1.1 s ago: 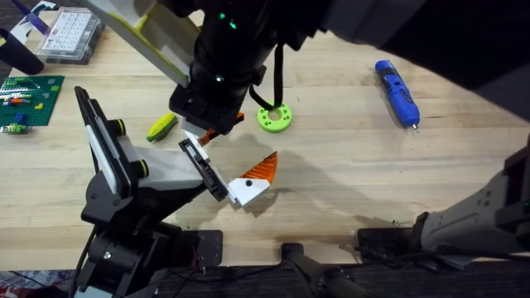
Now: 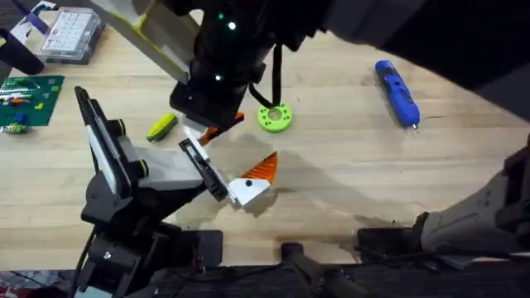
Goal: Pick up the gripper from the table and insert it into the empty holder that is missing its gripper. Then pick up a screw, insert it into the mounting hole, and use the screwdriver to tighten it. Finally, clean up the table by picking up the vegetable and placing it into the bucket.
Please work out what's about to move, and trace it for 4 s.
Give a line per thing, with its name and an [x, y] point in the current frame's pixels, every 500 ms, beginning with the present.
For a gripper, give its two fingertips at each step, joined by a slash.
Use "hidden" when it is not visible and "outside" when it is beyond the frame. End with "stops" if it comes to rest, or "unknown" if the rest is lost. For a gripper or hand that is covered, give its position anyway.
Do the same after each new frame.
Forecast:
right gripper: [187, 123]/[205, 135] [187, 123]/[205, 135] [187, 123]/[204, 135] [186, 124]/[203, 136] [184, 123]/[202, 136] [182, 122]/[200, 134] [184, 123]/[202, 136] [185, 117]/[206, 130] [185, 110]/[209, 124]

